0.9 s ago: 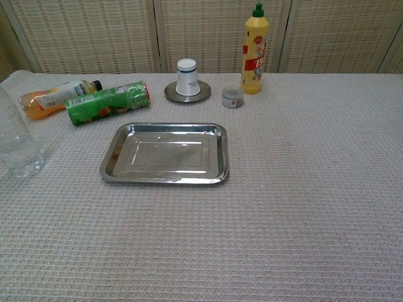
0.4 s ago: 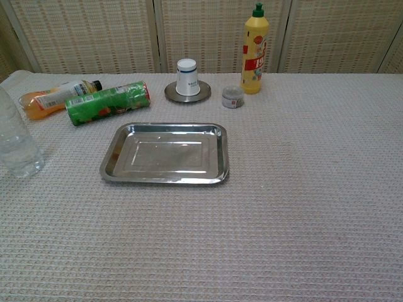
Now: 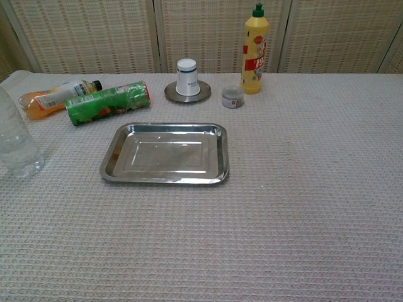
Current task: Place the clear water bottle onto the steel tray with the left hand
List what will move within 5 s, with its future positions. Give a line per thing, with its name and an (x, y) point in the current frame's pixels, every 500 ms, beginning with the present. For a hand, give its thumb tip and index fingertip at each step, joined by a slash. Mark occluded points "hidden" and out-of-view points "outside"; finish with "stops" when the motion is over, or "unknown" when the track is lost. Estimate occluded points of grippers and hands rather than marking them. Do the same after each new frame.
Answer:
clear water bottle: (10, 127) (10, 127) (10, 127) (15, 122) (13, 122) (6, 118) (2, 101) (26, 91) (1, 43) (15, 79) (38, 80)
left robot hand: outside outside (1, 140)/(5, 107) (16, 139)/(18, 102) (19, 135)/(22, 104) (10, 126)/(15, 100) outside (28, 99)/(37, 69) outside (17, 84)/(24, 52) (44, 89)/(55, 60)

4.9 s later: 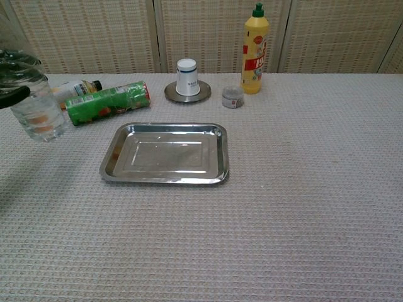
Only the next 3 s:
clear water bottle: (23, 82) (99, 70) (135, 94) (162, 113) (155, 112) stops
left robot hand: (28, 90)/(39, 61) (106, 87)/(117, 57) (141, 111)/(149, 80) (167, 131)/(172, 98) (153, 135)/(159, 91) (128, 133)/(142, 87) outside

